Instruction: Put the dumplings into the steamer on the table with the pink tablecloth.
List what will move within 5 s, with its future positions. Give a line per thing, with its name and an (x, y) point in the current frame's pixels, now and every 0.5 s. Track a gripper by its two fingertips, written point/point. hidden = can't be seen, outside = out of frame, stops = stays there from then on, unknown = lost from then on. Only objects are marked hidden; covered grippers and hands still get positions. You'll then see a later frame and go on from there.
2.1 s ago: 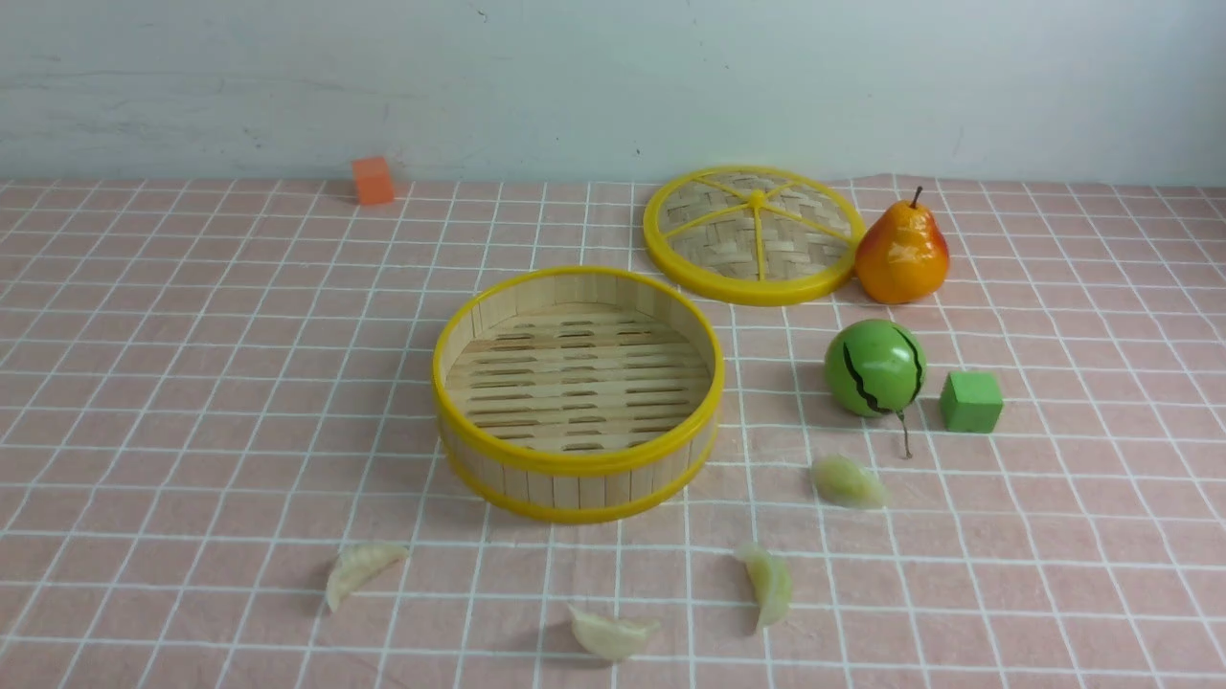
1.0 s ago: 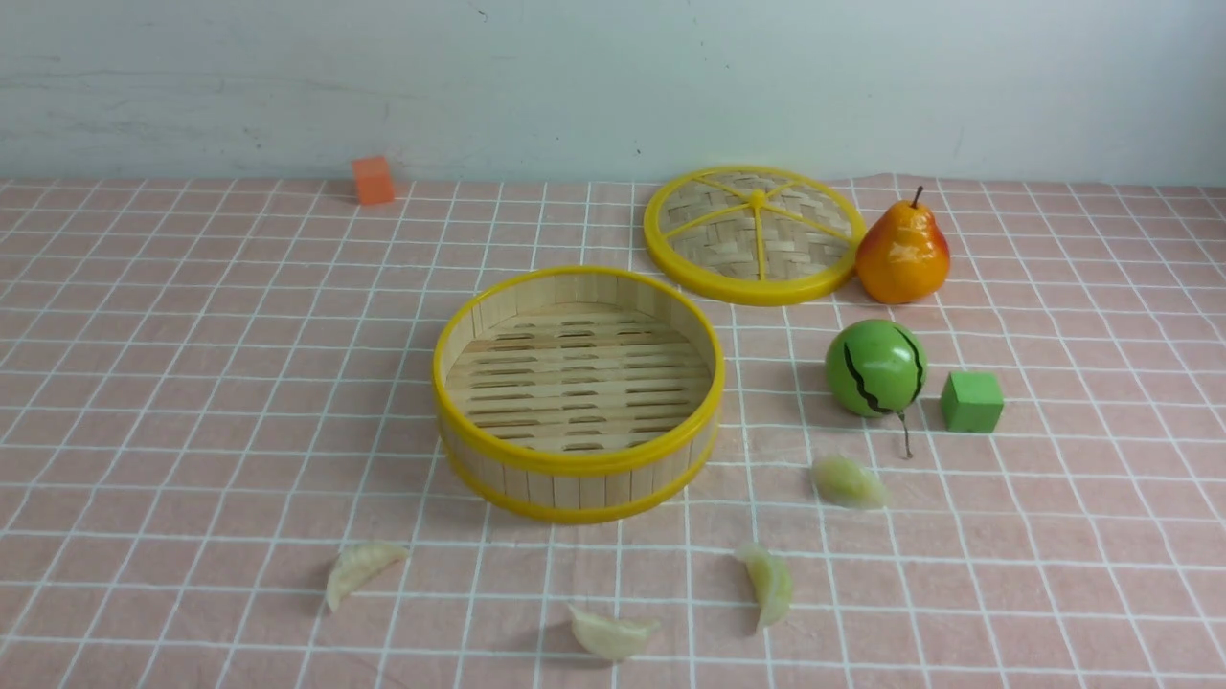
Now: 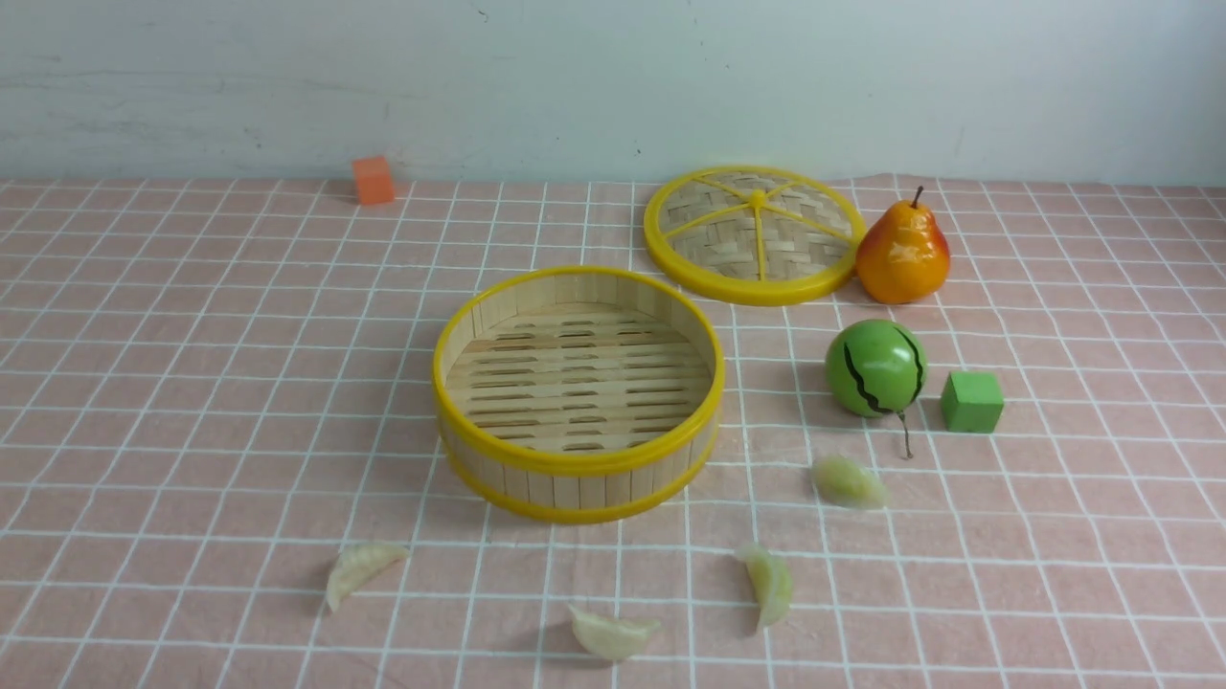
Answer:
pale white dumpling: (362, 570) (362, 570) (362, 570) (362, 570) (362, 570) (362, 570) (362, 570) (362, 570) (361, 571) (380, 546) (508, 406)
robot's left gripper: outside outside outside outside outside outside (176, 526)/(181, 527) (311, 531)/(398, 551) (340, 527)/(387, 561) (351, 562)/(383, 576) (462, 418)/(491, 424)
robot's right gripper: outside outside outside outside outside outside (993, 581)/(993, 581) (927, 674)/(928, 672) (931, 679)/(933, 675) (926, 674)/(929, 668) (911, 678)/(915, 670)

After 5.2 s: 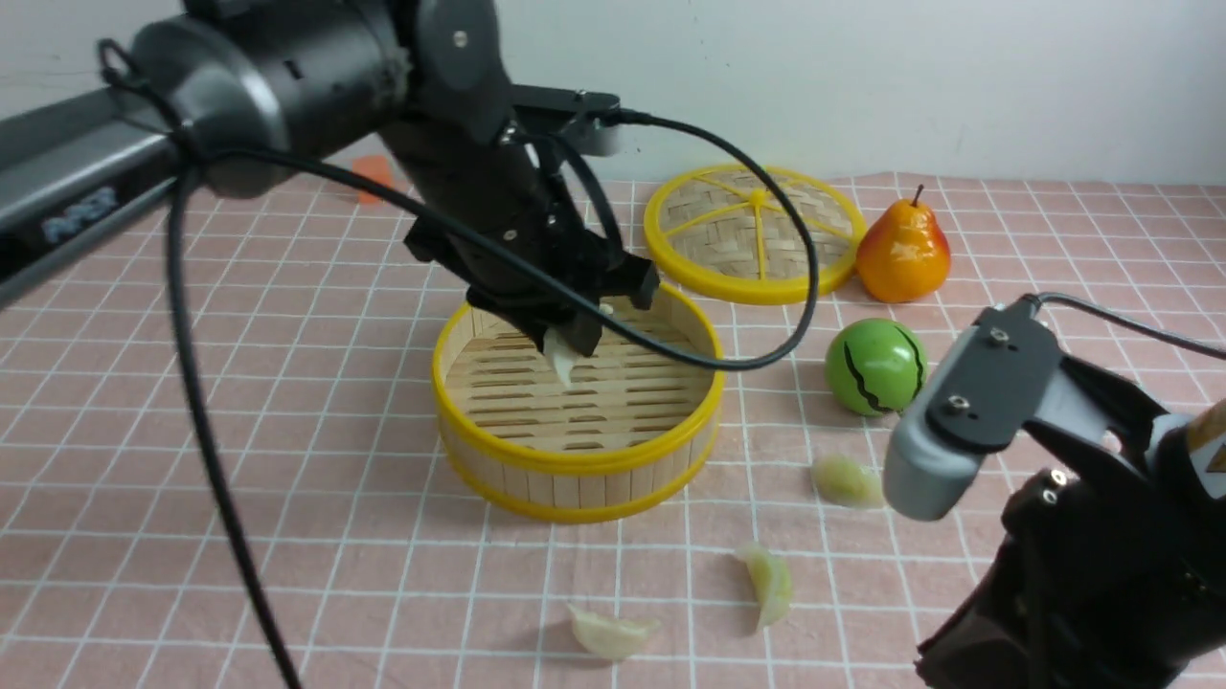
pale white dumpling: (559, 350) (608, 366) (616, 373) stops
pale white dumpling: (611, 633) (611, 633) (611, 633) (611, 633) (611, 633) hidden hidden hidden hidden (496, 362) (496, 362)
robot's left gripper: (555, 333)/(586, 341) (615, 352)/(642, 356) (566, 290)/(628, 297) (600, 429)/(634, 488) (598, 596)/(602, 651) (604, 635)/(609, 680) (650, 459)/(672, 486) (512, 328)/(543, 334) (488, 373)/(521, 380) (460, 216)/(518, 217) outside
robot's right gripper: (930, 677)/(934, 668) outside outside (1163, 613)/(1174, 597) outside outside outside outside/(1223, 676) outside (822, 552)/(901, 508) (727, 611)/(802, 572)

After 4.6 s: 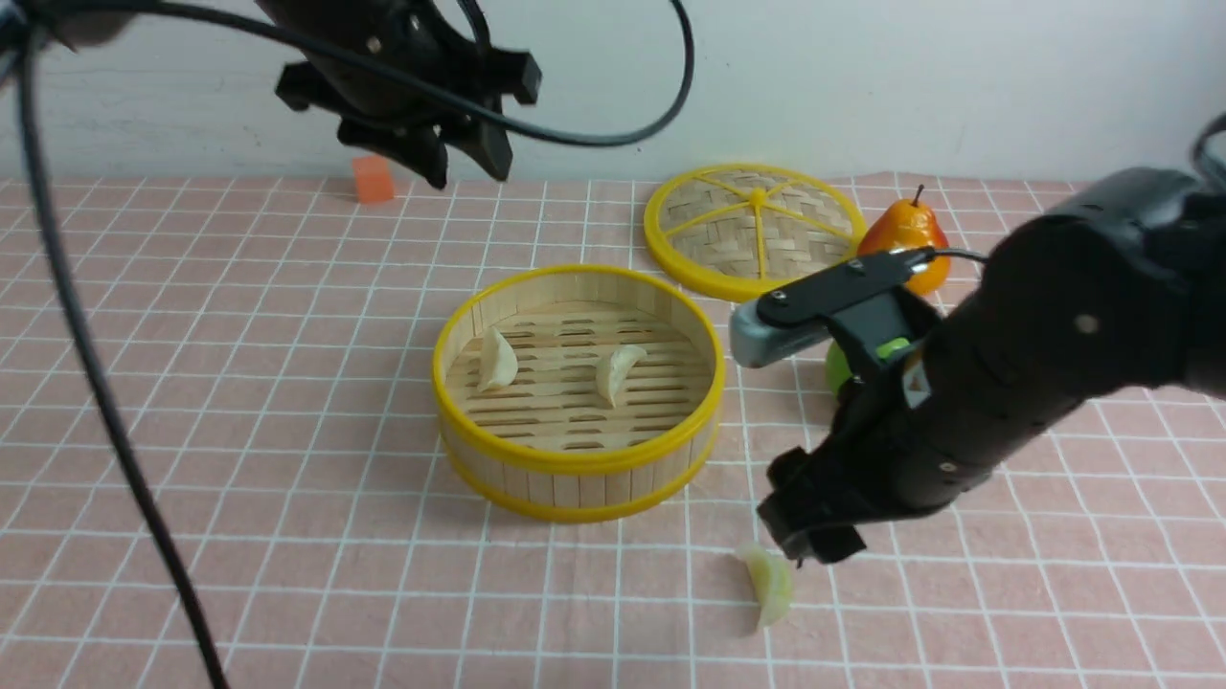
pale green dumpling: (768, 586) hidden hidden (716, 446) hidden hidden (550, 421) stops
pale green dumpling: hidden hidden hidden (849, 480) (849, 480) (849, 480) (849, 480) (854, 486) (877, 509) (678, 360) (636, 391)
robot's left gripper: (448, 168)/(505, 168) outside (180, 295)/(186, 296) outside outside outside outside outside outside outside outside
robot's right gripper: (789, 542)/(871, 498) (728, 624)/(799, 586) (761, 600)/(785, 583) (635, 368)/(661, 354) (550, 437)/(573, 424) (567, 423)/(620, 390) (844, 485)/(890, 445) (822, 480)/(864, 445) (844, 515)/(872, 492) (656, 360)/(683, 343) (585, 387)/(612, 371)

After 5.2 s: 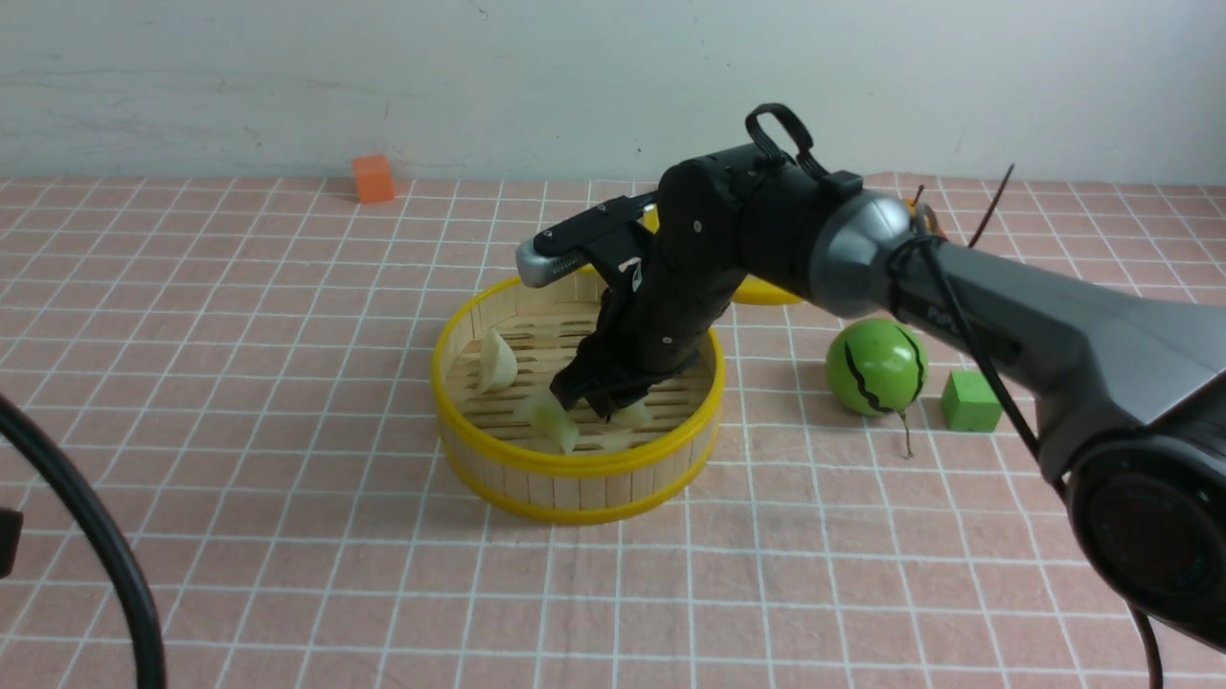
robot's left gripper: outside outside outside outside outside outside outside outside outside outside (32, 668)/(32, 668)
robot's right gripper: (595, 404)/(623, 387) (592, 368)/(652, 332) (697, 215)/(715, 206) (908, 282)/(909, 282) (1182, 289)/(1184, 288) outside outside outside stops

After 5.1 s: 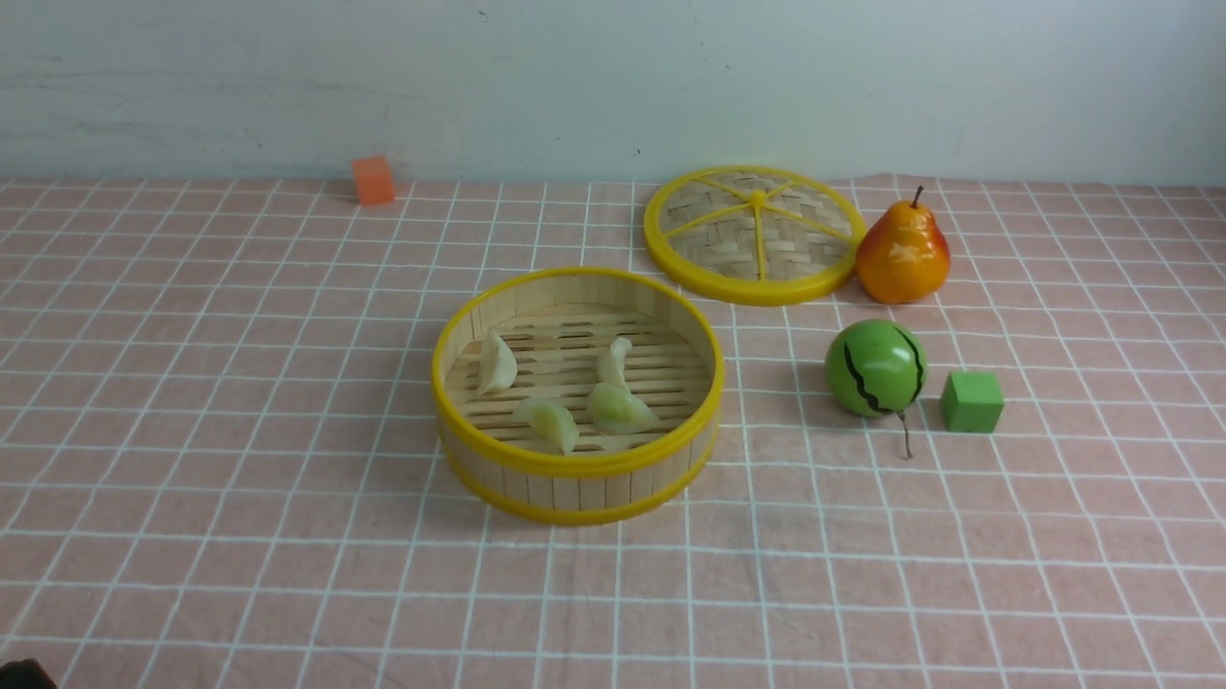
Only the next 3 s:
robot's left gripper: (26, 684)/(26, 684) outside stops

